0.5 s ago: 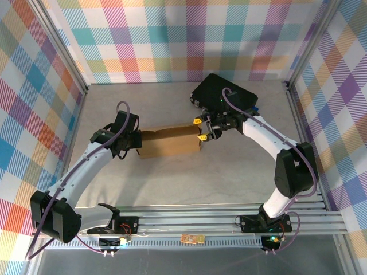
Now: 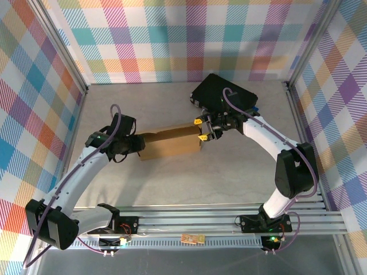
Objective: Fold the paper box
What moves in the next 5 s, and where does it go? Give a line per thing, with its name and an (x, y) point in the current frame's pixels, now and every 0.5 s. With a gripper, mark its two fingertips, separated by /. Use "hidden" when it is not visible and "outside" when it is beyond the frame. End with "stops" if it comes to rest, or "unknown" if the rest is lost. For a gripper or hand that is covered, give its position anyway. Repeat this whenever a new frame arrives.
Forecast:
robot's left gripper: (131, 146)/(141, 144) (128, 143)/(139, 133) (139, 144)/(141, 130) (137, 141)/(138, 133) (137, 141)/(137, 135) (136, 143)/(135, 128) (139, 144)/(137, 127) (146, 145)/(144, 127) (144, 144)/(143, 128) (145, 147)/(144, 133) (145, 147)/(144, 137)

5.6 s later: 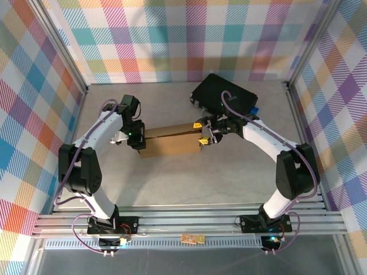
brown cardboard box: (170, 140) (170, 140) (170, 140) (170, 140) (170, 141) (170, 141) (169, 142) (162, 131) (162, 131) (163, 134) (163, 134)
robot's left gripper: (144, 147)/(144, 138) (144, 147)/(144, 138) (144, 147)/(144, 138) (144, 147)/(144, 138) (144, 147)/(144, 138) (144, 147)/(144, 138) (144, 147)/(144, 138) (137, 140)/(136, 129) (138, 138)/(137, 126) (130, 168)/(135, 147) (86, 160)/(101, 142)
robot's right gripper: (195, 128)/(199, 139) (198, 125)/(203, 137) (202, 129)/(206, 140) (200, 123)/(204, 134) (199, 129)/(203, 139) (200, 133)/(203, 140) (201, 134)/(203, 138) (206, 120)/(210, 128) (205, 119)/(210, 128) (211, 117)/(221, 135) (250, 135)/(270, 144)

